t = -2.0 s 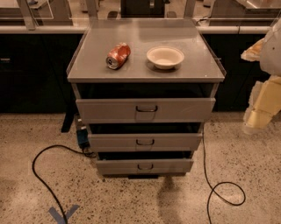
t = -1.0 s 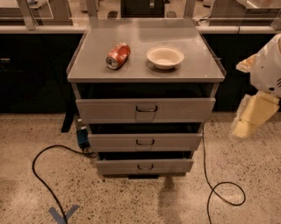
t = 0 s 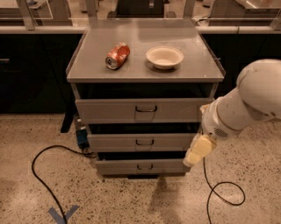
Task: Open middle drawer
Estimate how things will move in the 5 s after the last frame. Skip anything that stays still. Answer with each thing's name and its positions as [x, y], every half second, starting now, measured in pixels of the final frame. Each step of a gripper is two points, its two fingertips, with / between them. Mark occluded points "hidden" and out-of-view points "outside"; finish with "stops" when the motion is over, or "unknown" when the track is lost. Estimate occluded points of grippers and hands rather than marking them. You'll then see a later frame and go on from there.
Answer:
robot gripper with yellow fingers: [187, 164]/[201, 109] [182, 170]/[196, 118] [177, 177]/[191, 127] [165, 185]/[178, 138] [159, 187]/[172, 145] [160, 184]/[176, 147] [160, 181]/[176, 148] [158, 178]/[175, 146] [154, 172]/[172, 140] [153, 166]/[172, 136] [153, 159]/[172, 131]

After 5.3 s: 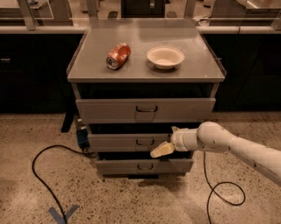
robot gripper with yellow fingers: [152, 155]/[173, 128] [151, 157]/[169, 130] [150, 158]/[167, 133] [149, 159]/[166, 135] [146, 156]/[164, 133] [143, 151]/[160, 129] [142, 148]/[159, 126] [140, 149]/[158, 128] [139, 150]/[157, 129] stops

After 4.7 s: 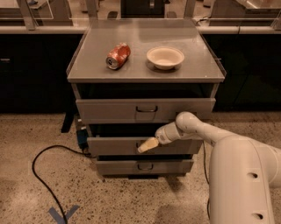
robot gripper with yellow fingers: [140, 151]/[158, 130] [140, 152]/[158, 131] [143, 156]/[160, 133] [148, 166]/[169, 140] [148, 179]/[169, 152] [146, 170]/[166, 143] [142, 159]/[161, 129] [142, 161]/[160, 132] [143, 162]/[160, 135] [143, 159]/[160, 132] [142, 157]/[159, 130]

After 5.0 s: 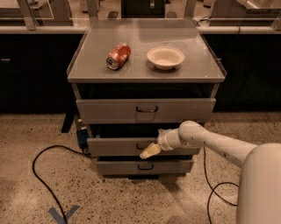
gray drawer with black handle: [145, 142] [145, 142] [145, 143] [145, 147] [145, 149] [145, 152] [146, 158] [146, 159] [146, 160] [146, 162] [146, 164]
robot gripper with yellow fingers: [142, 157]/[159, 130] [142, 159]/[159, 133] [143, 161]/[160, 134] [145, 164]/[162, 139] [145, 168]/[162, 143] [147, 176]/[164, 150] [148, 184]/[166, 159] [148, 186]/[166, 161] [148, 193]/[164, 167] [148, 198]/[163, 170] [148, 202]/[163, 174]

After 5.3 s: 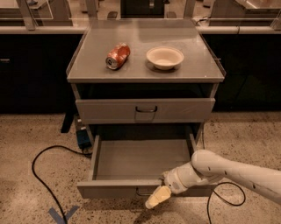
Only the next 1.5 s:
gray drawer with black handle: [146, 165] [146, 168] [147, 171] [147, 172]
robot gripper with yellow fingers: [148, 206]/[162, 176] [149, 209]/[162, 180] [150, 213]/[162, 185] [150, 216]/[162, 186]

